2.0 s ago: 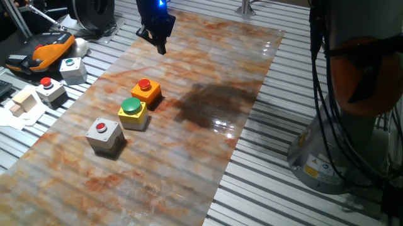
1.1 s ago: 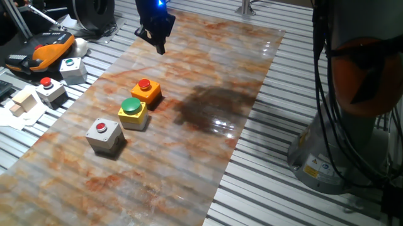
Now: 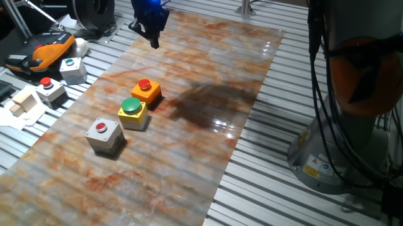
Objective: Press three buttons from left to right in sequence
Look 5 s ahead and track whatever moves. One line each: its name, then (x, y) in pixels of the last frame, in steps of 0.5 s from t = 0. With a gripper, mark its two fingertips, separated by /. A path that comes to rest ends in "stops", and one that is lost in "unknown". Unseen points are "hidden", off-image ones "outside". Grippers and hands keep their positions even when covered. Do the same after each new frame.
gripper: (155, 47)/(155, 47) (155, 47)/(155, 47) (155, 47)/(155, 47) (147, 53)/(147, 53) (141, 66)/(141, 66) (142, 76)/(142, 76) (142, 79)/(142, 79) (143, 81)/(143, 81) (144, 84)/(144, 84) (144, 84)/(144, 84) (142, 75)/(142, 75)

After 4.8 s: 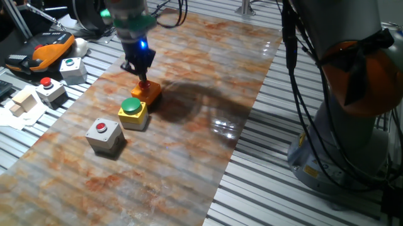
gripper: (143, 81)/(143, 81) (142, 67)/(142, 67) (142, 66)/(142, 66) (142, 66)/(142, 66) (142, 65)/(142, 65) (142, 66)/(142, 66) (133, 72)/(133, 72) (125, 91)/(125, 91) (125, 97)/(125, 97) (126, 101)/(126, 101) (128, 102)/(128, 102)

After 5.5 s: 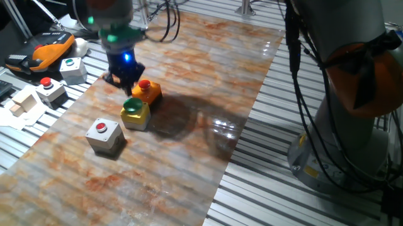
gripper: (128, 96)/(128, 96) (129, 91)/(129, 91) (128, 91)/(128, 91) (128, 90)/(128, 90) (125, 91)/(125, 91) (114, 101)/(114, 101) stops

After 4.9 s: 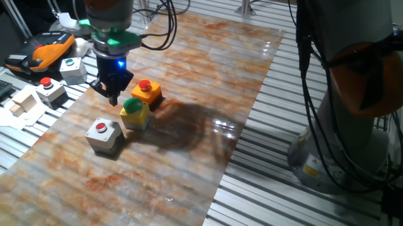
gripper: (113, 104)/(113, 104) (105, 108)/(105, 108) (106, 107)/(106, 107) (106, 107)/(106, 107) (107, 107)/(107, 107) (107, 106)/(107, 106) (107, 106)/(107, 106) (107, 106)/(107, 106) (107, 107)/(107, 107) (98, 106)/(98, 106) (92, 111)/(92, 111)

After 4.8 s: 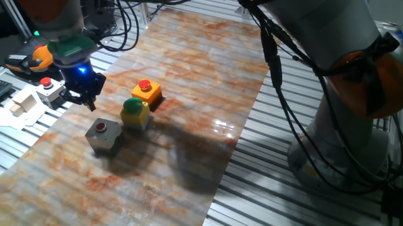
gripper: (91, 108)/(91, 108) (89, 118)/(92, 116) (84, 125)/(93, 119) (84, 126)/(92, 120) (83, 126)/(92, 120) (83, 126)/(93, 121) (83, 126)/(93, 121) (84, 125)/(94, 120) (87, 128)/(97, 123) (89, 131)/(99, 126) (88, 131)/(98, 126)

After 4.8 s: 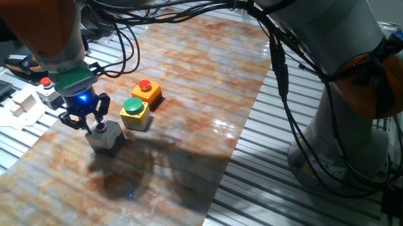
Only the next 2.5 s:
gripper: (89, 131)/(98, 126) (88, 132)/(97, 127) (87, 126)/(97, 121) (88, 116)/(92, 114) (92, 107)/(92, 107) (91, 107)/(91, 107)

